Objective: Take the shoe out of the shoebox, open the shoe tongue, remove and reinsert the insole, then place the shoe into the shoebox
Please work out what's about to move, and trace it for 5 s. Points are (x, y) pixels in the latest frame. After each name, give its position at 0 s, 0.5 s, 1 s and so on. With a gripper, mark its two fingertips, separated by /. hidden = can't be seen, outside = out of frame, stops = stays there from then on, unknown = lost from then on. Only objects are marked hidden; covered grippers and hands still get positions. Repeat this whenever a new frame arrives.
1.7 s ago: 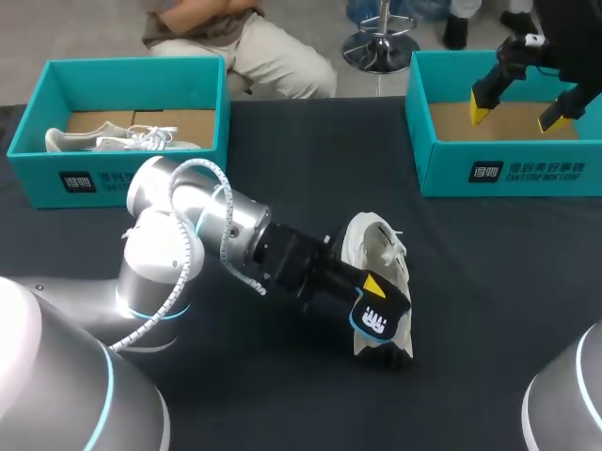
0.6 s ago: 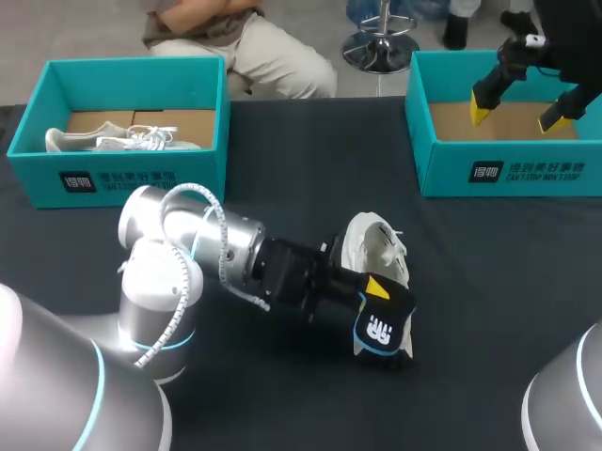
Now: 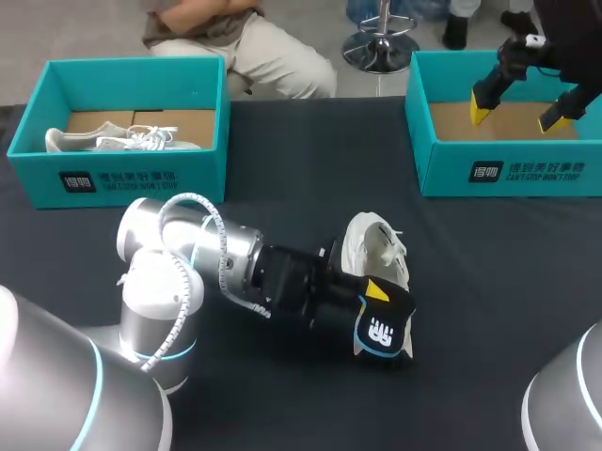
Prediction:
black insole with blue edge: (384, 313) (381, 308) (379, 303) (377, 299) (377, 299) (379, 303) (378, 305) (379, 302) (379, 296) (378, 288) (379, 291)
robot's left gripper: (387, 302)/(386, 305) (383, 302)/(382, 305) (379, 298)/(378, 301) (375, 289)/(374, 292) (379, 285)/(376, 294) (383, 285)/(379, 296) (381, 293)/(377, 305) (372, 298)/(370, 302) (372, 294)/(371, 297) (374, 289)/(372, 292) (380, 275)/(370, 301)

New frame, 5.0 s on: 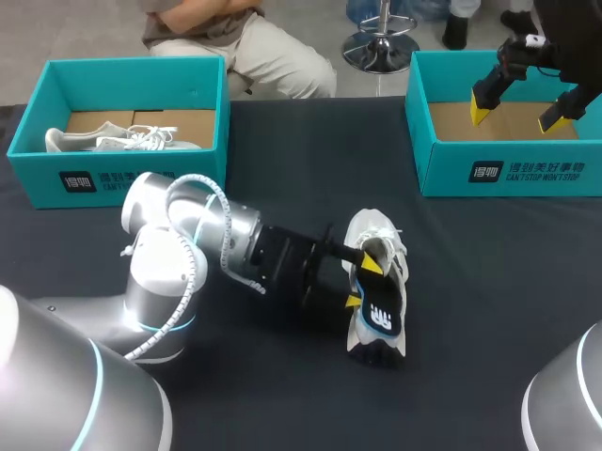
robot's left gripper: (380, 276)/(370, 300) (382, 285)/(374, 305) (376, 297)/(374, 300) (374, 291)/(372, 294) (376, 285)/(372, 293) (377, 283)/(368, 304) (374, 294)/(373, 297) (372, 289)/(371, 291) (381, 277)/(371, 300) (377, 291)/(372, 300) (372, 289)/(370, 292)

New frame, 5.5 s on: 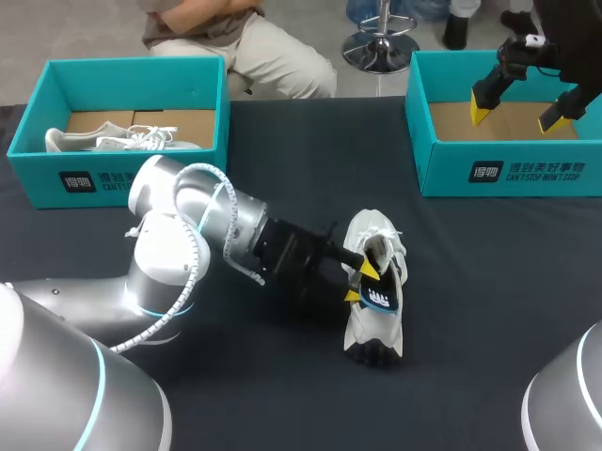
robot's left gripper: (377, 280)/(369, 297) (374, 286)/(368, 298) (371, 293)/(370, 295) (374, 288)/(370, 294) (376, 284)/(367, 299) (372, 298)/(371, 299) (373, 294)/(371, 295) (370, 295)/(369, 297) (378, 266)/(361, 296) (370, 256)/(338, 298) (364, 261)/(319, 293)

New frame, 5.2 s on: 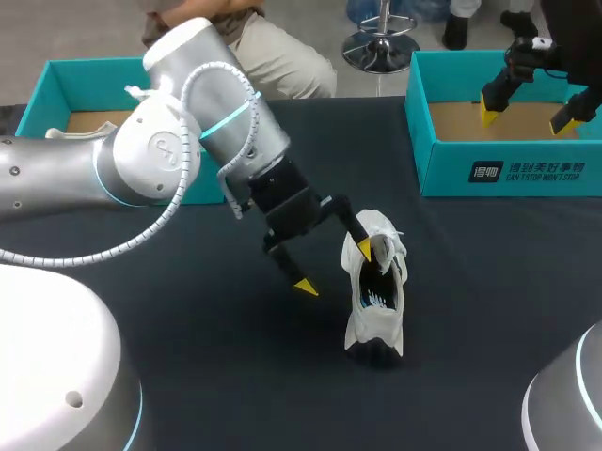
robot's left gripper: (365, 260)/(319, 291) (366, 260)/(320, 291) (378, 264)/(342, 280) (369, 287)/(368, 287) (375, 298)/(375, 298) (378, 313)/(377, 313) (376, 306)/(375, 306) (381, 325)/(380, 325) (382, 312)/(381, 312) (374, 323)/(374, 323) (380, 309)/(379, 309)
robot's right gripper: (486, 124)/(548, 130) (540, 121)/(600, 134) (546, 129)/outside stops

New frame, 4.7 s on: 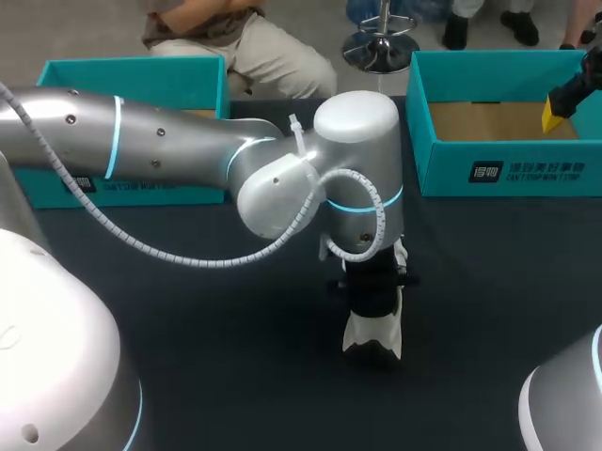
robot's left gripper: (377, 326)/(376, 326) (377, 295)/(376, 295) (371, 279)/(370, 279) (374, 272)/(374, 272) (383, 270)/(382, 270) (385, 279)/(384, 279) (384, 282)/(383, 282) (379, 274)/(378, 274) (390, 278)/(370, 279) (401, 286)/(357, 289) (403, 286)/(353, 288)

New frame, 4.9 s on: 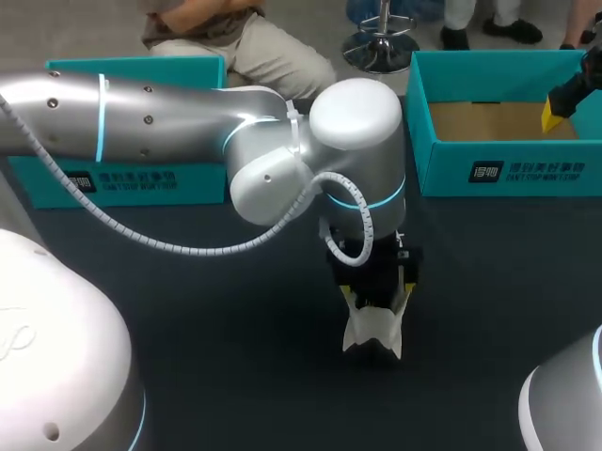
robot's left gripper: (403, 287)/(353, 289) (407, 281)/(356, 283) (407, 275)/(356, 276) (397, 246)/(344, 244) (374, 227)/(360, 227) (367, 266)/(367, 266) (368, 276)/(367, 276) (369, 266)/(368, 266) (357, 263)/(345, 268) (374, 256)/(329, 276) (365, 269)/(332, 304)
robot's right gripper: (546, 129)/outside (546, 129)/outside (546, 129)/outside (546, 129)/outside (546, 129)/outside (548, 129)/outside (587, 129)/outside stops

